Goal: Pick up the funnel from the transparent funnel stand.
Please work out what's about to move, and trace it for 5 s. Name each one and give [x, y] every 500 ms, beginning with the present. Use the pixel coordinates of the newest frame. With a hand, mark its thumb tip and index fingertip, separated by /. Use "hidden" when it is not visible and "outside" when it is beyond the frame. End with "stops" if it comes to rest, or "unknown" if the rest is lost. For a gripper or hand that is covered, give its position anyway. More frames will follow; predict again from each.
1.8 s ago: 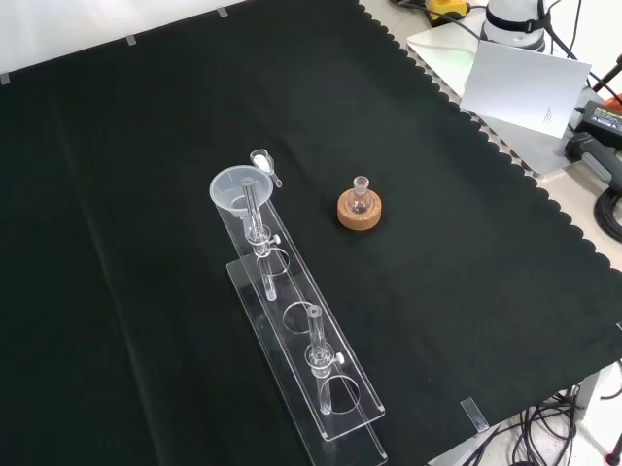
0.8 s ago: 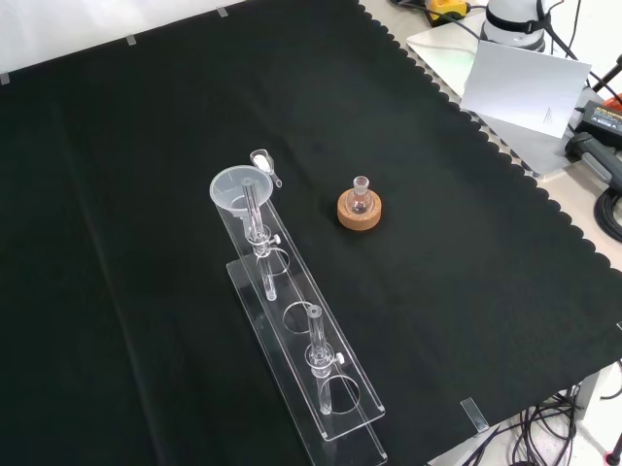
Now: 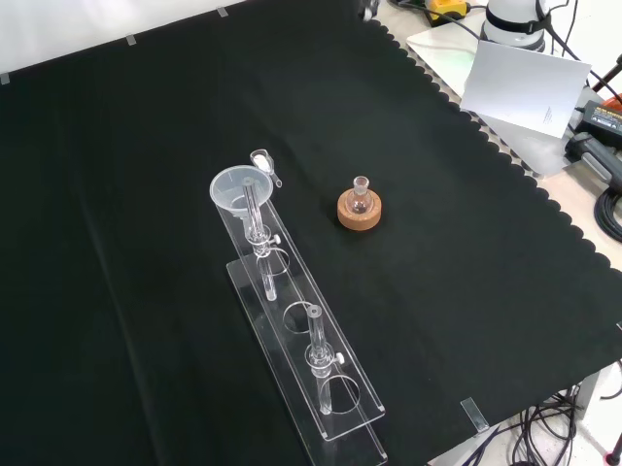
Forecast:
white five-fingered robot hand: [365, 18]/[239, 0] [367, 80]/[238, 50] [358, 97]/[234, 76] [355, 109]/[232, 93] [334, 130]/[214, 113] [325, 159]/[208, 148] [318, 179]/[203, 172] [312, 191]/[199, 189] [313, 202]/[199, 204] [307, 206]/[195, 210] [299, 207]/[189, 210]

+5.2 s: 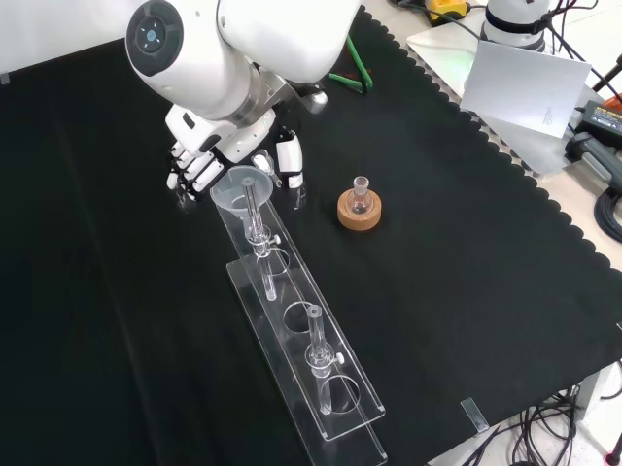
translucent plastic funnel: [241, 192] [241, 192] [241, 192] [241, 192] [240, 192] [239, 192] [238, 192] [236, 191] [234, 188] [233, 183] [229, 174]
white five-fingered robot hand: [296, 207]/[187, 210] [295, 207]/[187, 209] [294, 208]/[187, 209] [292, 209]/[187, 209] [287, 210]/[185, 208] [283, 211]/[182, 208] [280, 210]/[185, 206] [277, 208]/[189, 203] [276, 205]/[189, 197] [275, 200]/[186, 190] [272, 192]/[181, 179]

